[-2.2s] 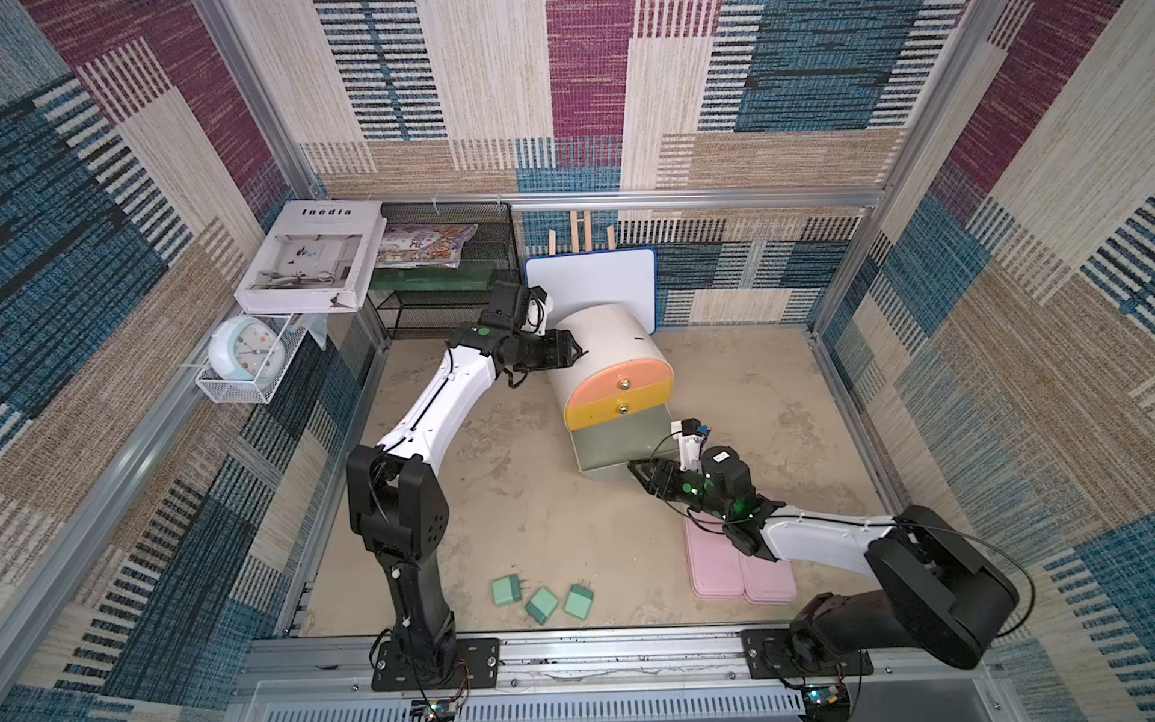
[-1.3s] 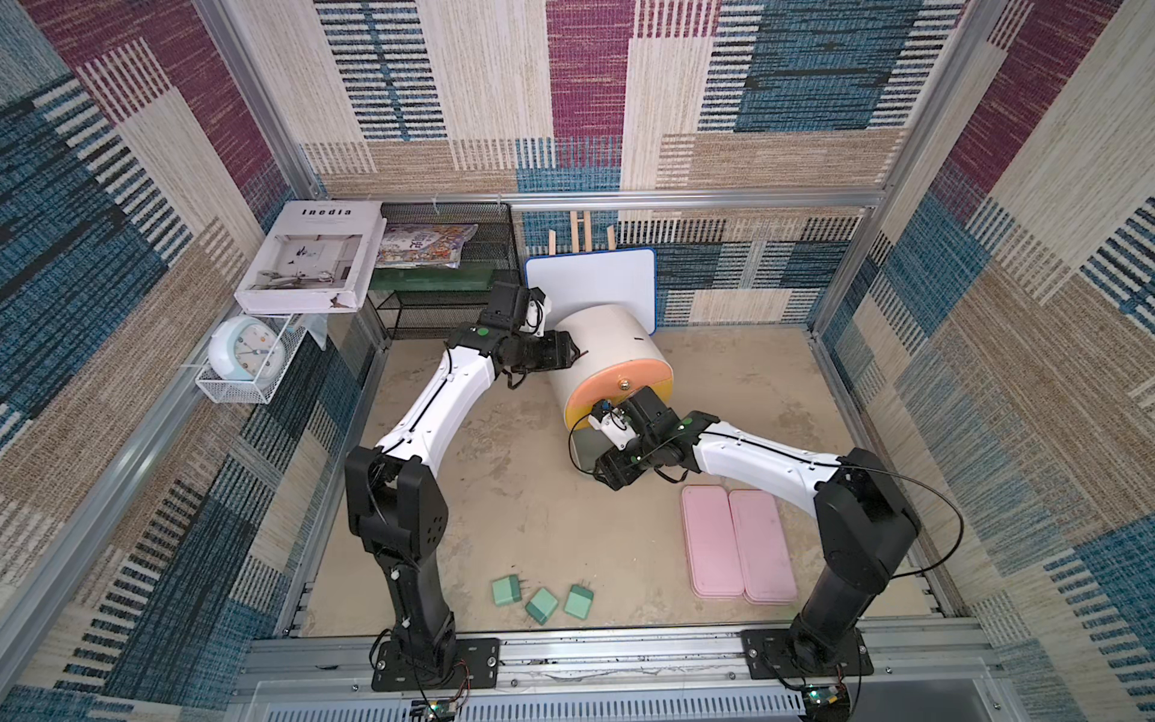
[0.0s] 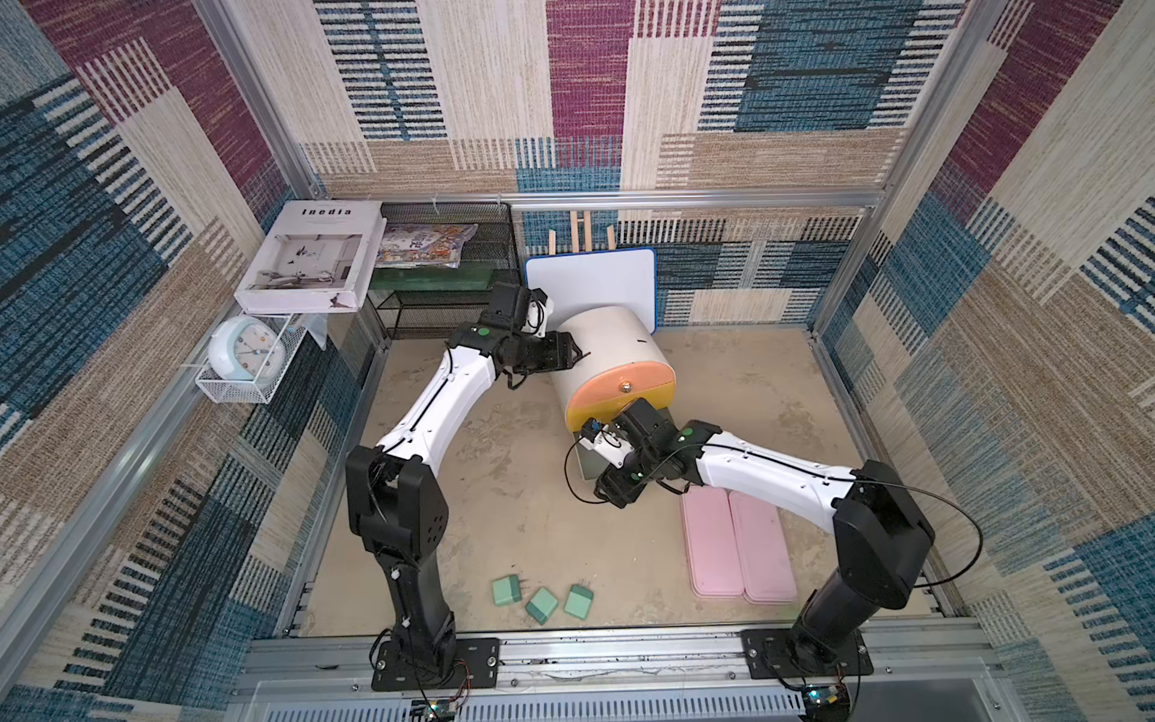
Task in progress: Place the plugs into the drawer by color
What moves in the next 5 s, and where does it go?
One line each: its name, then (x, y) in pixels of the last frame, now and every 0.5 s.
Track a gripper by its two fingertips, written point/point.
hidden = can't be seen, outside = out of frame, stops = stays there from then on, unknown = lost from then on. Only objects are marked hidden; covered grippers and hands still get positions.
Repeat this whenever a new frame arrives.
green plug: (579, 601) (579, 601) hidden hidden hidden hidden hidden hidden hidden hidden (643, 457)
right gripper: (605, 500)/(596, 489) (596, 579)/(574, 562) (591, 631)/(560, 611) (588, 640)/(558, 621) (585, 635)/(561, 618) (588, 616)/(565, 600) (599, 532)/(582, 513) (602, 485)/(589, 465) (602, 480)/(588, 457) (595, 511)/(577, 486) (573, 591)/(546, 571)

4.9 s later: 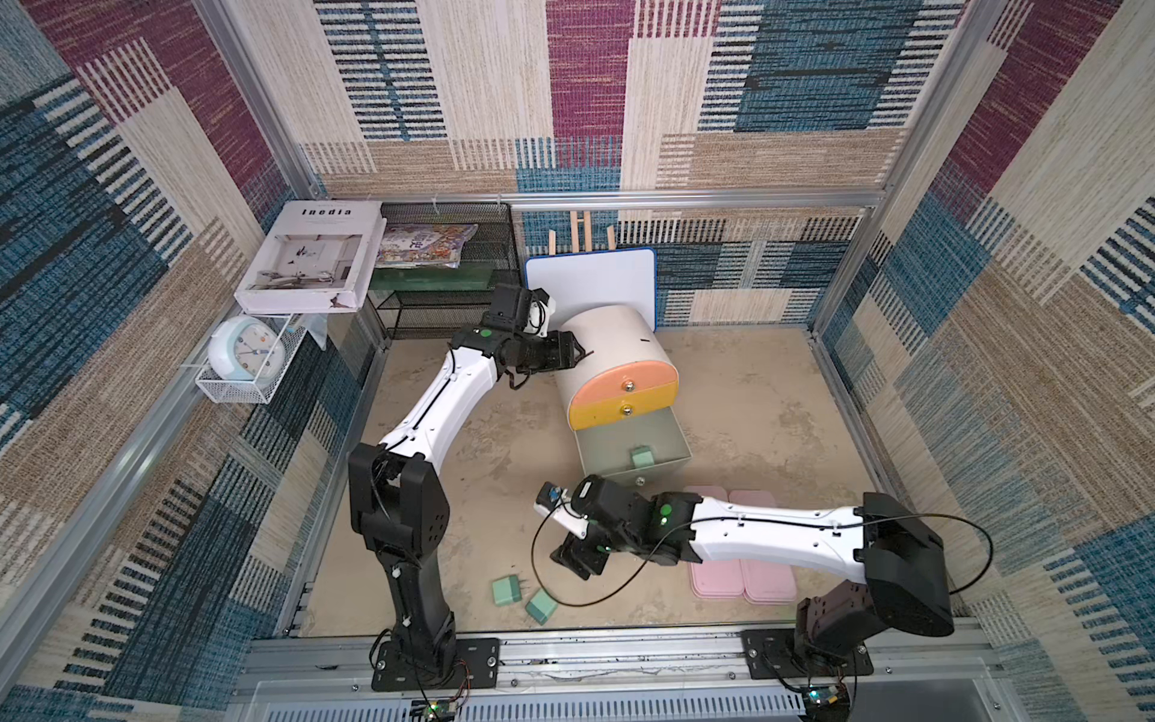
green plug: (541, 605) (541, 605) hidden hidden hidden hidden hidden hidden (596, 464) hidden hidden
right gripper: (577, 576)/(552, 556) (561, 632)/(531, 612) (556, 630)/(525, 612) (550, 630)/(525, 614) (552, 625)/(531, 608) (561, 601)/(540, 583) (606, 487)/(590, 466) (603, 475)/(590, 455) (601, 478)/(589, 456) (604, 477)/(588, 451) (583, 531)/(556, 512)

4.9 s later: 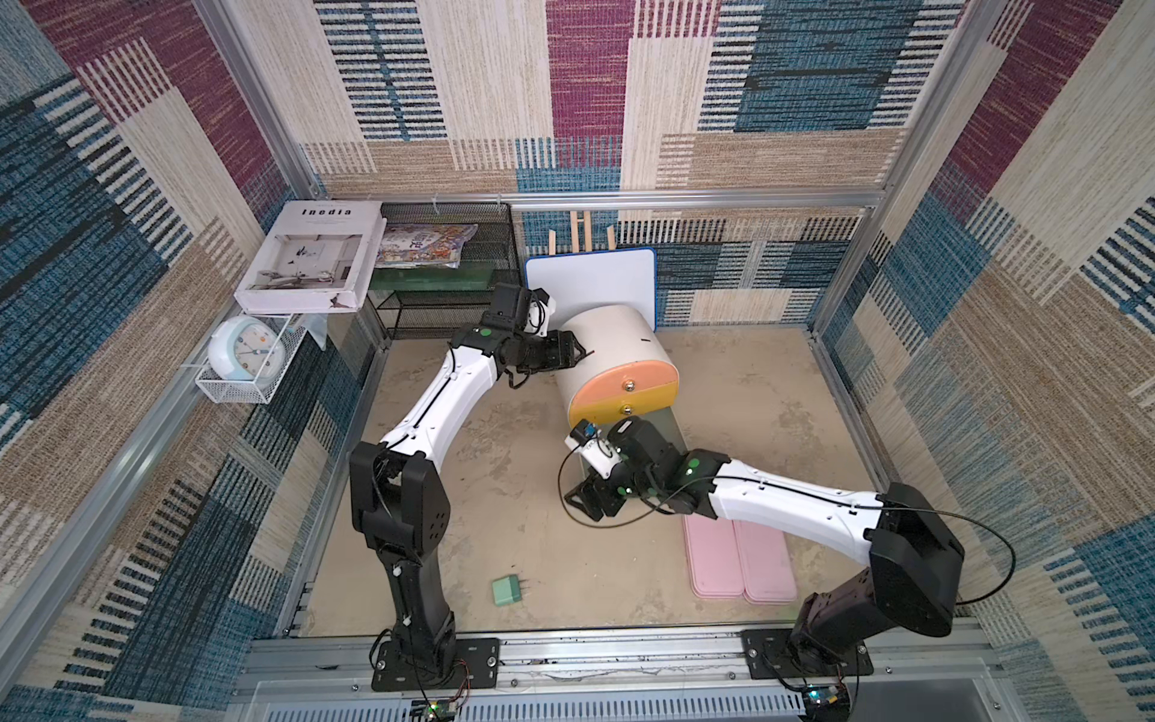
green plug: (507, 588) (507, 588) (507, 588) (507, 588) (507, 588) (507, 588) (505, 587) (512, 561) (560, 485) (592, 440) (603, 443)
right gripper: (592, 518)/(565, 498) (548, 585)/(521, 569) (532, 612)/(503, 600) (531, 608)/(505, 598) (539, 592)/(510, 579) (551, 578)/(520, 561) (529, 608)/(505, 587) (534, 582)/(509, 563) (578, 511)/(557, 491) (607, 469)/(589, 447) (614, 480)/(594, 455)

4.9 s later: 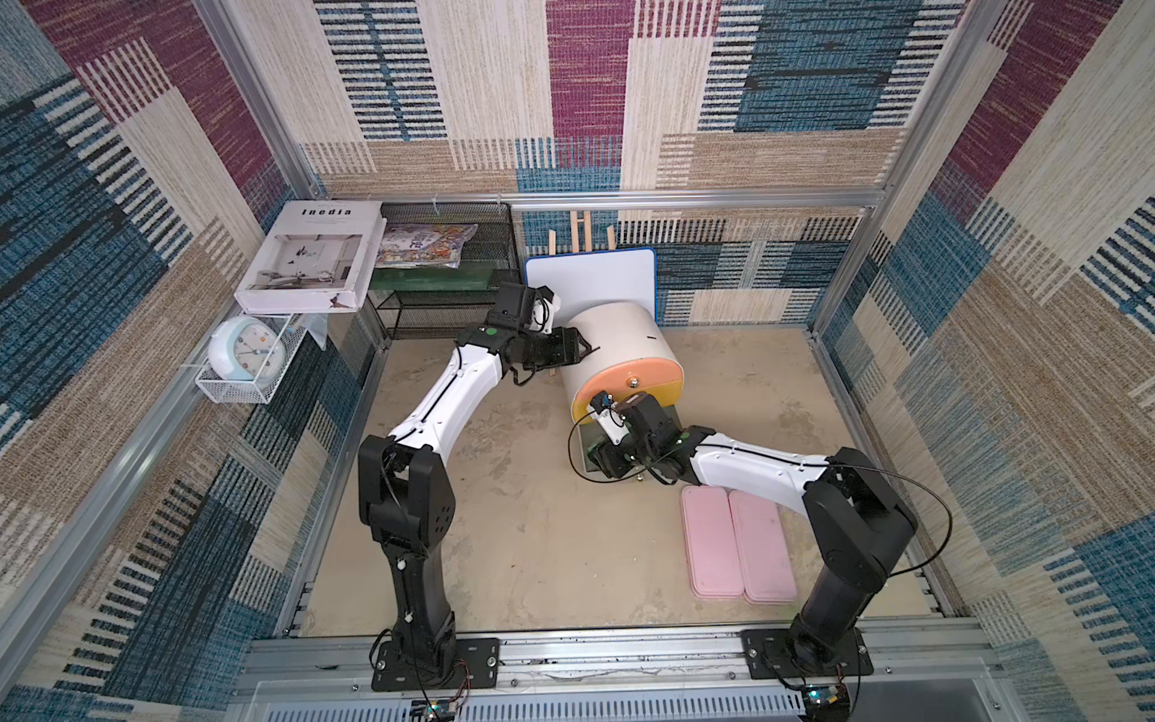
grey-green drawer: (635, 444) (636, 443) (637, 442) (636, 437) (631, 419) (629, 405) (628, 399) (623, 404) stops
green plug: (601, 444) (612, 441) (621, 438) (620, 434) (615, 419) hidden hidden hidden hidden hidden hidden
left gripper: (592, 347)/(583, 361) (593, 346)/(584, 360) (594, 345)/(585, 359) (594, 345)/(585, 359) (594, 345)/(585, 359) (596, 345)/(585, 359) (596, 344)/(586, 358) (589, 349)/(581, 364) (578, 361)/(570, 376) stops
right gripper: (610, 477)/(588, 449) (630, 494)/(615, 475) (643, 505)/(635, 492) (631, 491)/(626, 478) (627, 471)/(623, 458) (619, 455)/(616, 443) (613, 445)/(611, 431) (611, 434)/(602, 407) (644, 399)/(633, 366) (675, 377)/(660, 349) (675, 383)/(655, 361)

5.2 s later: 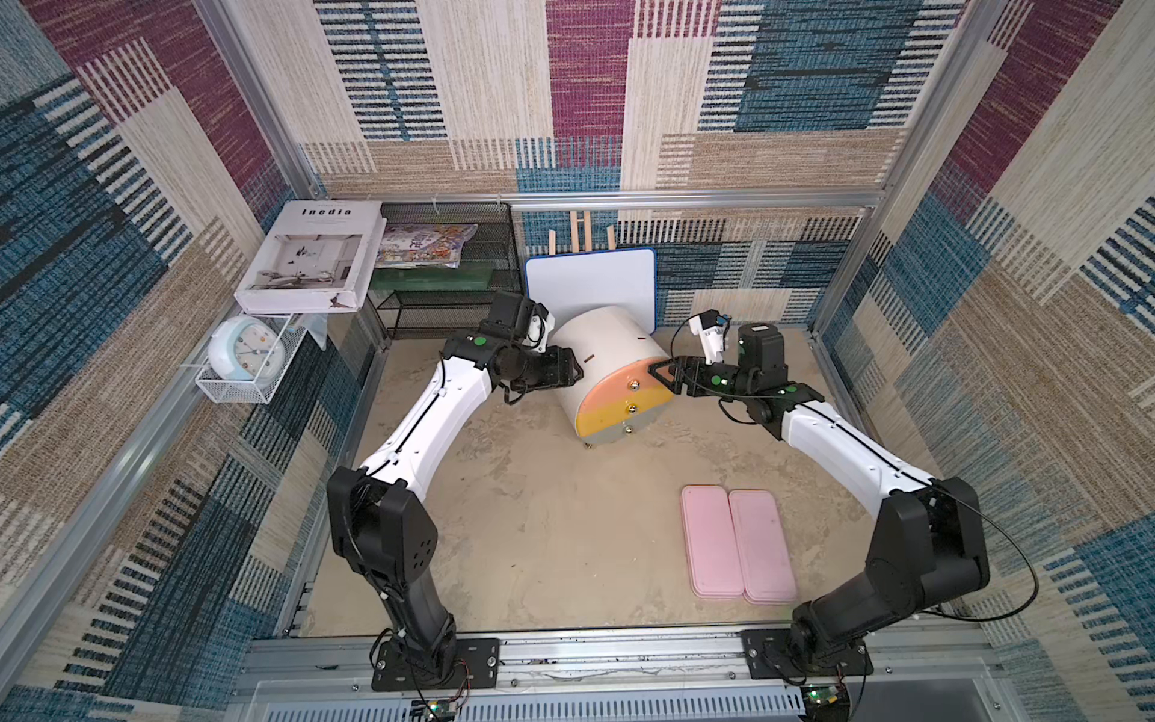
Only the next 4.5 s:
grey-green drawer: (617, 410) (617, 410) (617, 410) (608, 417) (606, 419) (596, 424) stops
left gripper: (585, 368)/(574, 383) (581, 372)/(570, 386) (584, 372)/(573, 386) (588, 368)/(577, 383) (587, 368)/(576, 383) (581, 366)/(572, 381) (546, 397)/(541, 422) (502, 464)/(500, 495) (490, 444)/(490, 477) (489, 433)/(489, 466)
right gripper: (671, 388)/(650, 368) (666, 392)/(644, 374) (674, 379)/(652, 362) (666, 384)/(644, 366) (661, 388)/(635, 366) (653, 393)/(626, 372) (696, 418)/(684, 386) (733, 491)/(735, 457) (742, 467)/(746, 431) (749, 455)/(753, 421)

